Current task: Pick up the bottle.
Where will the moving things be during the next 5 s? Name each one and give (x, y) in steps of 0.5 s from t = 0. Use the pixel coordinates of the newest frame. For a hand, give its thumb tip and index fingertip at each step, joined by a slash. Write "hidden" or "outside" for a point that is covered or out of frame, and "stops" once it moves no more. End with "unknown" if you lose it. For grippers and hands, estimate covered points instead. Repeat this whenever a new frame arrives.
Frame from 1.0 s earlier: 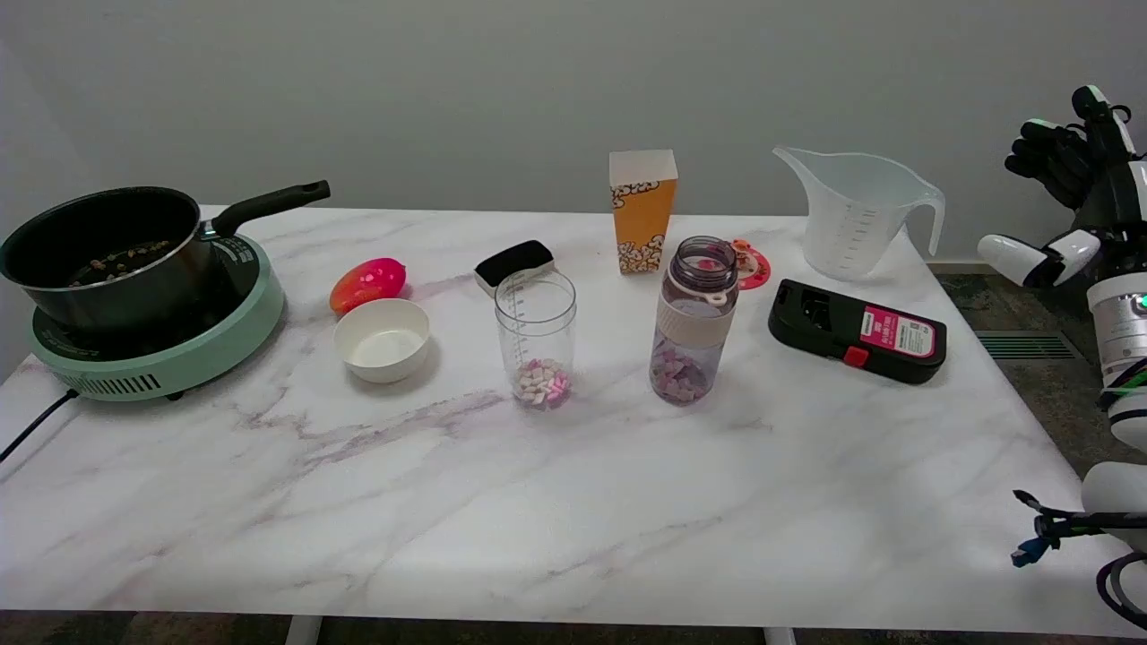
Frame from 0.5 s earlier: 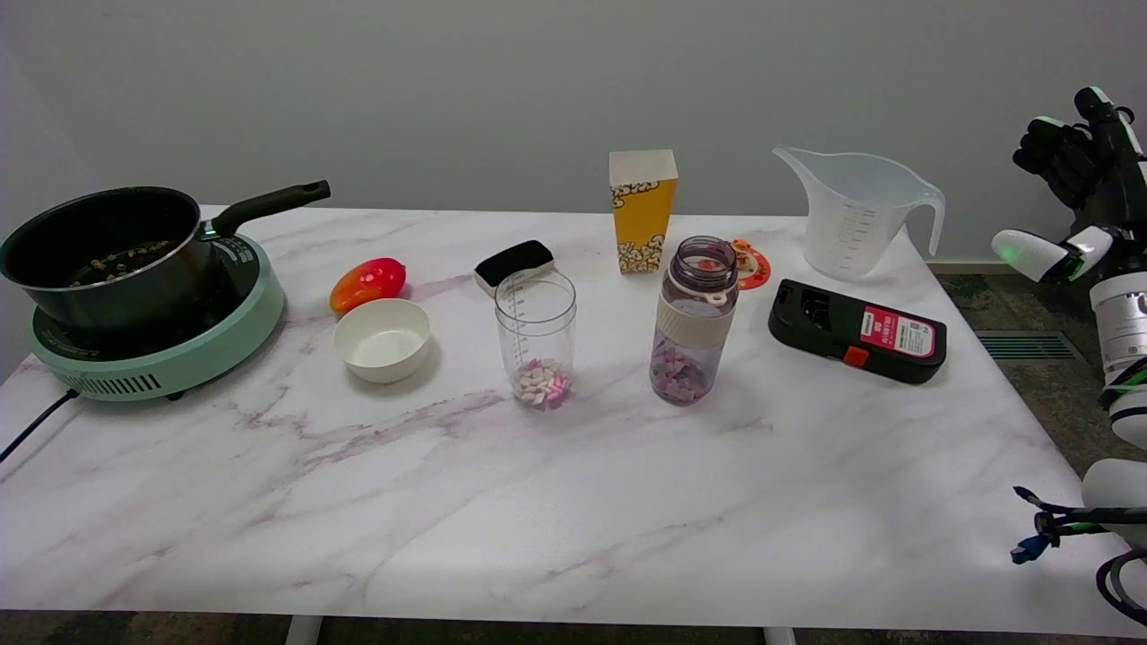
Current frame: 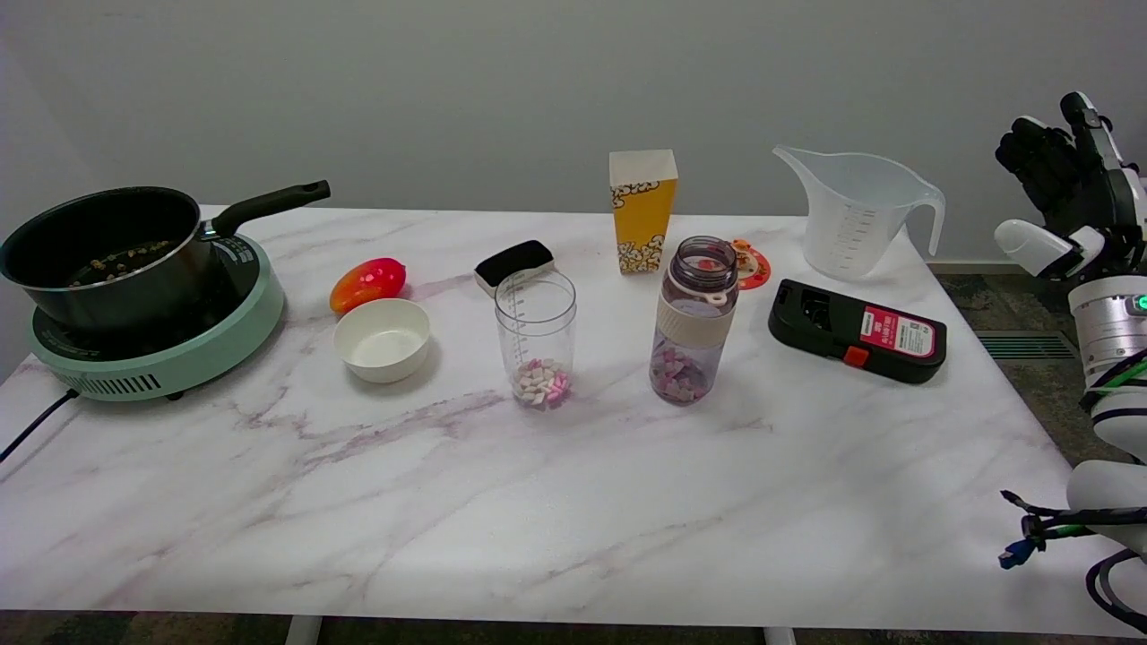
five-fingered robot hand: (1002, 231)/(1072, 99) (1017, 216)/(1064, 99) (1012, 222)/(1042, 110) (958, 247)/(974, 135) (866, 283)/(864, 168) (795, 310)/(797, 203) (750, 325)/(753, 221) (739, 338)/(738, 222) (733, 350)/(731, 227) (723, 357)/(723, 232) (703, 349)/(705, 234)

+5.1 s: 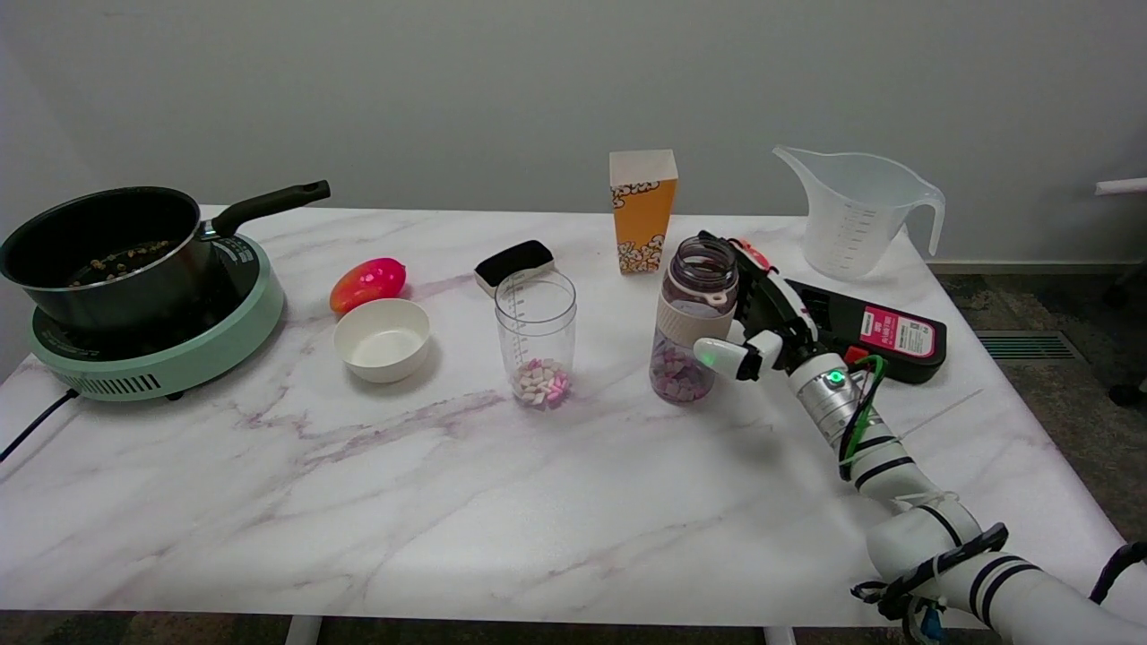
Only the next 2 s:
clear purple bottle with beige band: (692, 322) (692, 322) (691, 324) (698, 325) (701, 301)
five-fingered robot hand: (699, 348)/(701, 235) (681, 346)/(685, 238) (663, 335)/(672, 258) (672, 328)/(675, 262) (674, 306)/(677, 240)

